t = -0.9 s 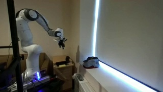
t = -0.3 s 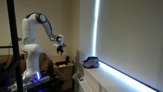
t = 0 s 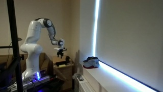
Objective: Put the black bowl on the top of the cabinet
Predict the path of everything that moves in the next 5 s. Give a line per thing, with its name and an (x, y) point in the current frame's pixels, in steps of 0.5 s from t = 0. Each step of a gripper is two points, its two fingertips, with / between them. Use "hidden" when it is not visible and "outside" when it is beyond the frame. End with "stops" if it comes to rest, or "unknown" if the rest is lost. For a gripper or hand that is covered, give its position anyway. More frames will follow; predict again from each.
black rectangular bowl: (61, 63) (61, 63) (61, 63) (61, 63) (61, 63) (61, 63) (61, 61) (60, 59) (59, 57) (58, 54) (58, 55)
gripper: (61, 58)/(58, 57) (62, 60)/(59, 58) (62, 62)/(60, 61) (62, 64)/(59, 62) (62, 65)/(61, 63) (62, 65)/(61, 64) (62, 65)/(62, 64) (62, 62)/(62, 62) (61, 56)/(61, 55) (59, 54)/(59, 53) (60, 55)/(60, 55)

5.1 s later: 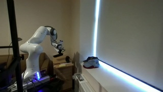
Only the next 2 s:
black rectangular bowl: (58, 55) (59, 57) (59, 59) stops
gripper: (60, 55)/(60, 55) (60, 57)/(60, 57) (60, 60)/(60, 60) (60, 58)/(59, 57) (64, 54)/(61, 54)

